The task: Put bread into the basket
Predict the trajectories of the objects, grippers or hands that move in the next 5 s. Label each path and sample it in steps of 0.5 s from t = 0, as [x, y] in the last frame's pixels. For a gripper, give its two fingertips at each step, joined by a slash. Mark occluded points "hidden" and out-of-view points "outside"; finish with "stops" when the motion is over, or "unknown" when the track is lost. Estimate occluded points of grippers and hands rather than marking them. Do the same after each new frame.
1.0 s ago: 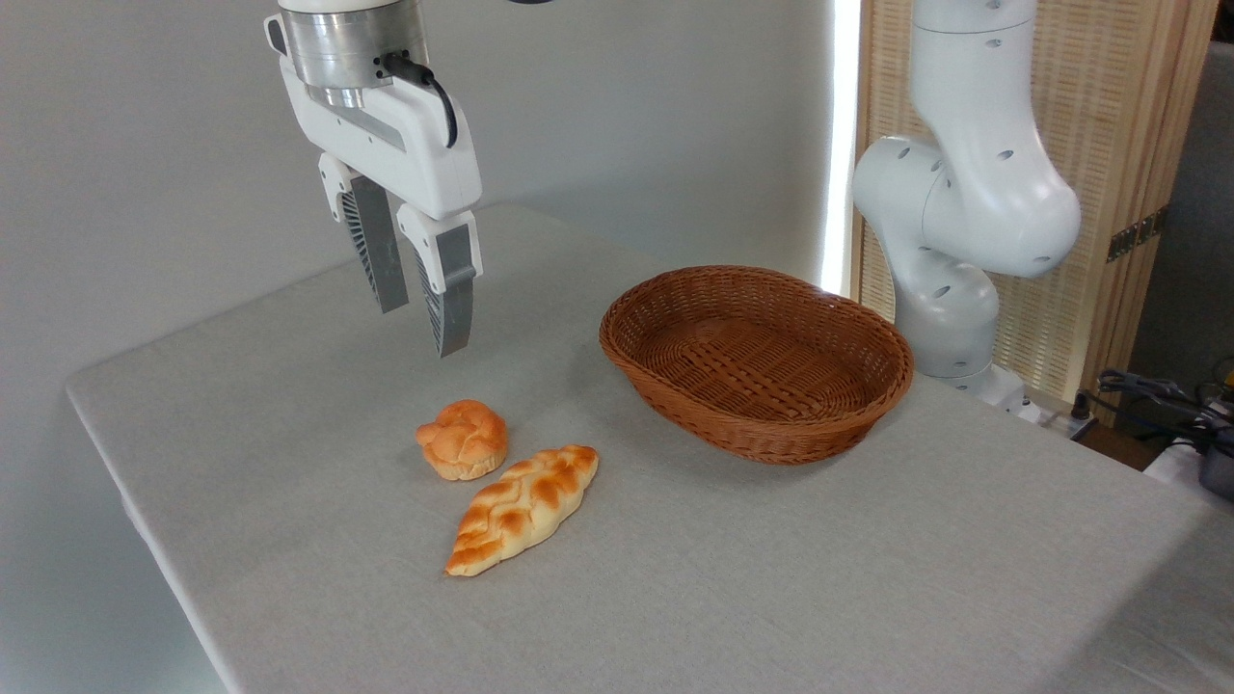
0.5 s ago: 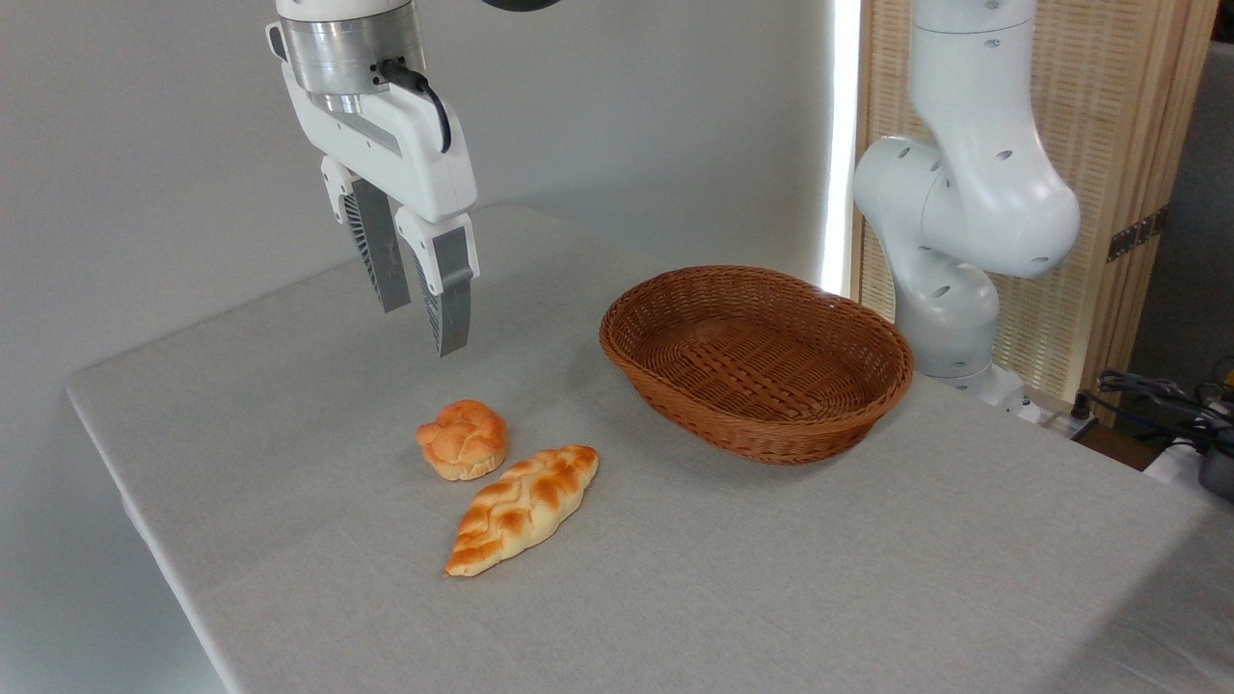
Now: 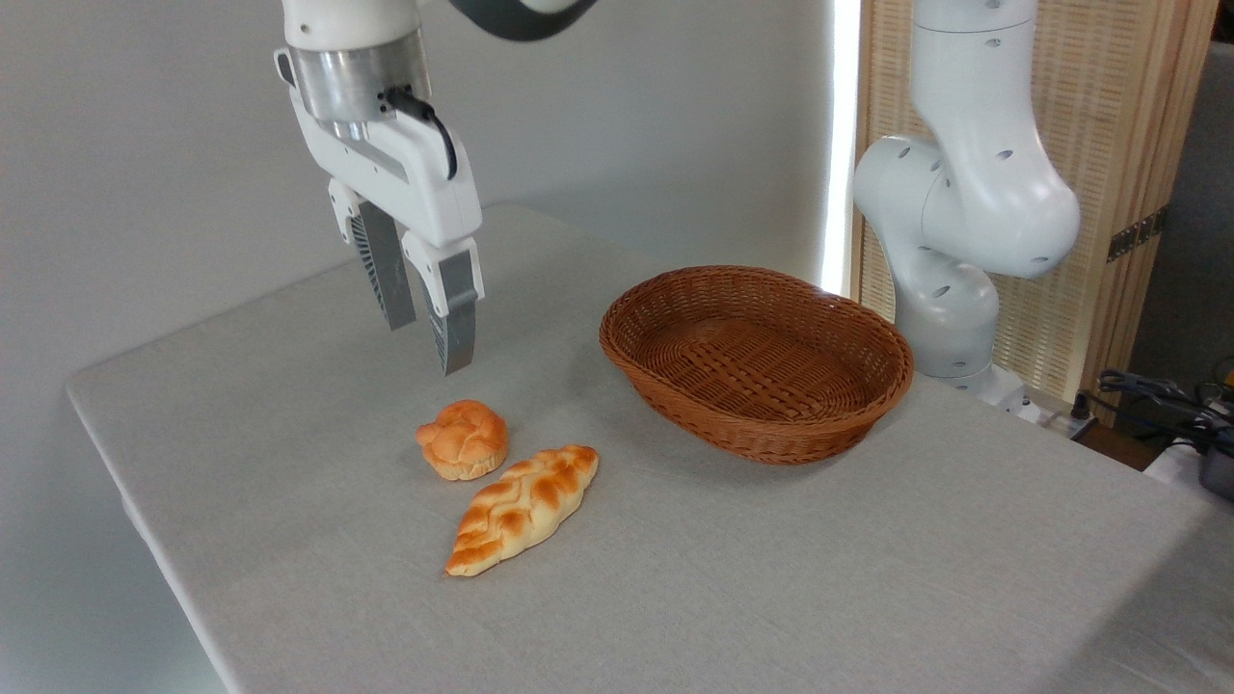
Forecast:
round knotted bread roll: [463, 440] [463, 440] [463, 440] [462, 440] [461, 441] [460, 441] [447, 413] [468, 323] [568, 271] [647, 289] [696, 314]
white gripper with gray fingers: [401, 326]/[459, 368] [430, 360]/[476, 405] [443, 383]/[485, 426] [450, 402]/[489, 444] [448, 414]/[487, 456] [451, 423]/[481, 455] [440, 396]/[467, 421] [462, 306]/[492, 330] [559, 254]/[597, 275] [634, 268]/[677, 290] [653, 273]/[704, 299]

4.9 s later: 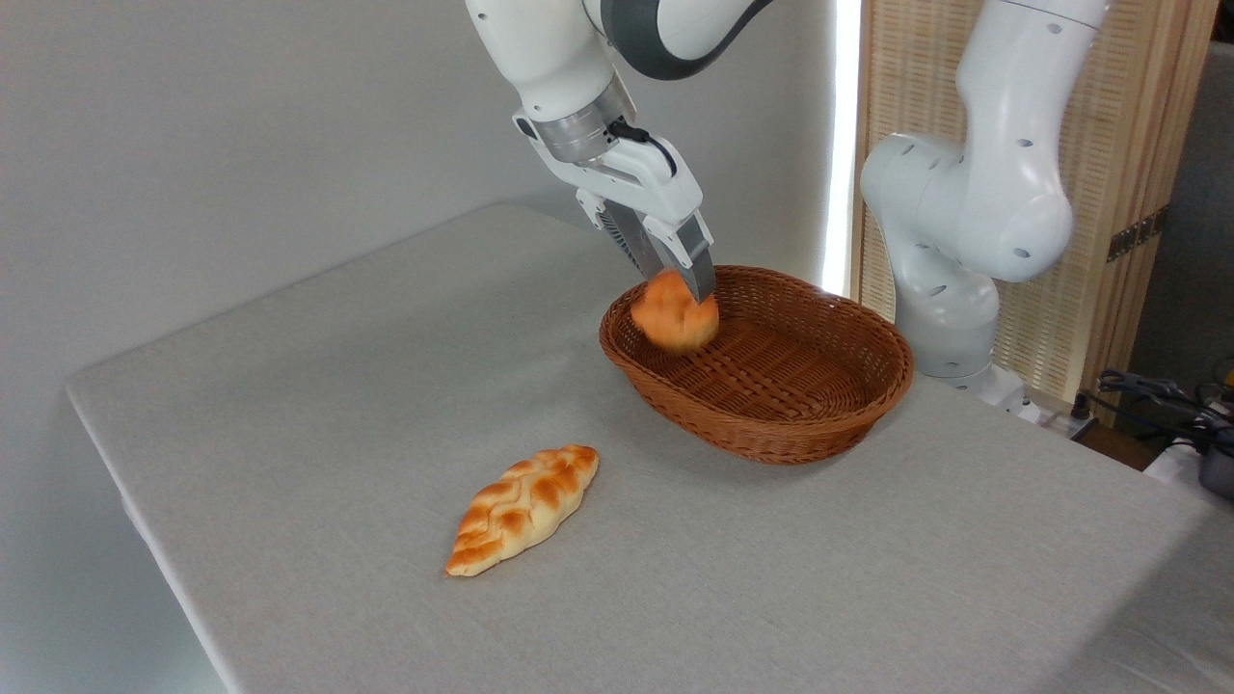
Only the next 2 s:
round knotted bread roll: [675, 312] [783, 322] stops
white gripper with gray fingers: [654, 274]/[704, 299] [650, 272]/[704, 299] [582, 241]/[636, 268] [472, 272]/[530, 310] [420, 308]/[484, 355]

